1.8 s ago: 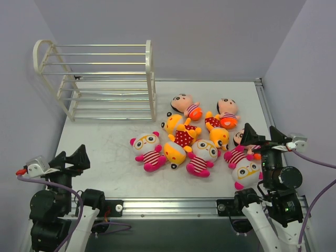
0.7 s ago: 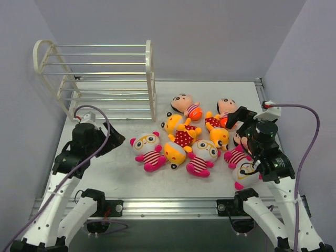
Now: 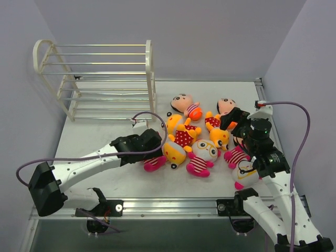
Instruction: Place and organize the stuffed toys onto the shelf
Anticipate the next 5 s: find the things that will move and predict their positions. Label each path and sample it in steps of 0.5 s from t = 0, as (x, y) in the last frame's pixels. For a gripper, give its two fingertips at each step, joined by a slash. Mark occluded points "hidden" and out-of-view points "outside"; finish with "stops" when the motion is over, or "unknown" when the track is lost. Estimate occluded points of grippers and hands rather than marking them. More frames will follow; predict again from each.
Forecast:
pink and white panda plush: (148, 151) (148, 151) (148, 151) (147, 151) (145, 148) (143, 148) (143, 148) (143, 148) (136, 138) (124, 121) (111, 97)
robot's left gripper: (142, 154)/(159, 151) (150, 155)/(165, 154) (151, 159)/(165, 157) (148, 159)/(161, 158) (137, 156)/(152, 155) (148, 156)/(162, 157) (146, 157)/(159, 158) (150, 158)/(155, 159) (147, 153)/(147, 153) (133, 137)/(133, 137) (110, 108)/(110, 108)

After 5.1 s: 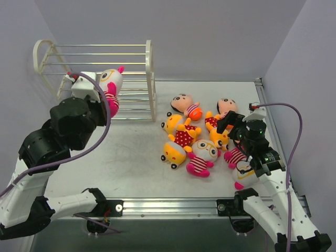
pink and white panda plush: (109, 91) (104, 50) (84, 46) (66, 48) (59, 48) (60, 48) (60, 48) (61, 49) stops
robot's left gripper: (107, 103)/(107, 103) (98, 58)/(98, 58) (76, 50)/(76, 50) (61, 55)/(61, 55) (62, 60)/(62, 60) (65, 60)/(65, 60) (64, 61)/(67, 63) (58, 58)/(73, 64) (52, 53)/(72, 58) (37, 61)/(62, 55) (70, 94)/(91, 88)
robot's right gripper: (218, 121)/(237, 126) (216, 121)/(235, 125) (210, 117)/(228, 121) (204, 114)/(222, 117) (201, 110)/(218, 113) (202, 106)/(219, 109) (201, 106)/(218, 108) (200, 105)/(217, 108) (199, 105)/(216, 107) (201, 107)/(218, 108) (212, 108)/(230, 109)

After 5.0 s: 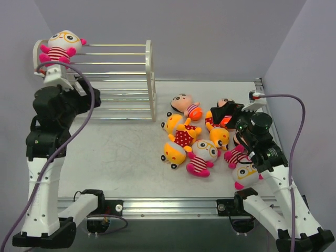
pink and white panda plush: (202, 157) (202, 157) (202, 157) (202, 157) (204, 151) (206, 140) (206, 135) (205, 133) (204, 131) (202, 129) (196, 119)
robot's left gripper: (78, 97)/(98, 91) (149, 143)/(167, 148) (178, 153)/(194, 161) (176, 150)/(192, 158) (169, 149)/(186, 156) (172, 147)/(189, 154) (174, 140)/(192, 146) (183, 140)/(199, 146) (192, 143)/(192, 143) (188, 141)/(188, 141) (180, 131)/(180, 131)
robot's right gripper: (212, 108)/(231, 110) (220, 112)/(240, 116) (227, 116)/(247, 122) (209, 142)/(227, 148) (206, 148)/(213, 151) (214, 135)/(216, 136) (215, 128)/(217, 129) (214, 126)/(215, 127) (213, 124)/(215, 125) (208, 122)/(221, 126) (219, 117)/(236, 119)

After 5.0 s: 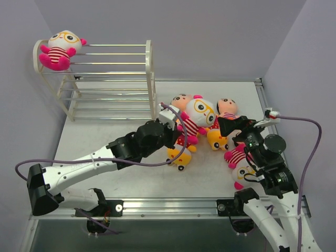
pink and white panda plush: (196, 119) (182, 73) (136, 38) (105, 44) (91, 45) (95, 47) (97, 50) stops
robot's left gripper: (180, 131)/(180, 131) (164, 93)/(164, 93) (114, 58)/(114, 58) (83, 58)/(83, 58) (85, 63)/(85, 63) (88, 62)/(88, 62) (89, 64)/(89, 64) (86, 64)/(90, 62) (80, 64)/(89, 60) (70, 60)/(87, 53) (68, 61)/(82, 55)
robot's right gripper: (219, 117)/(236, 119) (233, 116)/(253, 119) (227, 116)/(247, 119) (220, 118)/(240, 119) (217, 120)/(237, 120) (216, 120)/(235, 120) (215, 120)/(235, 120) stops

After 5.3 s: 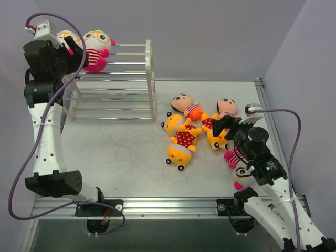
pink and white panda plush: (243, 167) (243, 167) (243, 167) (243, 167) (242, 167) (241, 165) (239, 161) (240, 150) (226, 135) (191, 134) (172, 136)
robot's left gripper: (72, 58)/(87, 53) (78, 75)/(99, 73) (87, 110)/(107, 111) (104, 121)/(122, 125) (106, 123)/(123, 128) (106, 124)/(124, 129) (106, 124)/(124, 129) (108, 125)/(126, 129) (116, 124)/(132, 129) (126, 129)/(140, 136) (141, 135)/(155, 141)
robot's right gripper: (212, 120)/(231, 120) (218, 118)/(238, 122) (226, 138)/(243, 151) (239, 145)/(251, 163) (240, 151)/(249, 170) (234, 154)/(242, 169) (237, 159)/(238, 161) (243, 150)/(244, 151) (231, 133)/(232, 133) (181, 134)/(182, 133) (171, 133)/(172, 132)

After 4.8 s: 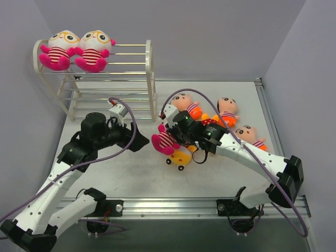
pink and white panda plush: (174, 137) (169, 135) (167, 133) (163, 131) (161, 121) (148, 84) (121, 42) (118, 30) (121, 33) (125, 38) (128, 43)
robot's left gripper: (136, 134)/(149, 140) (146, 136)/(160, 139) (150, 136)/(152, 137) (150, 138)/(150, 138) (148, 130)/(148, 130) (128, 88)/(128, 88) (108, 56)/(108, 56) (105, 43)/(105, 43) (110, 46)/(110, 46) (114, 50)/(115, 50) (117, 54)/(117, 53)
robot's right gripper: (174, 135)/(175, 134) (168, 133)/(169, 132) (166, 133)/(168, 132) (163, 136)/(176, 125) (194, 123)/(218, 118) (215, 122)/(238, 125) (217, 125)/(239, 128) stops

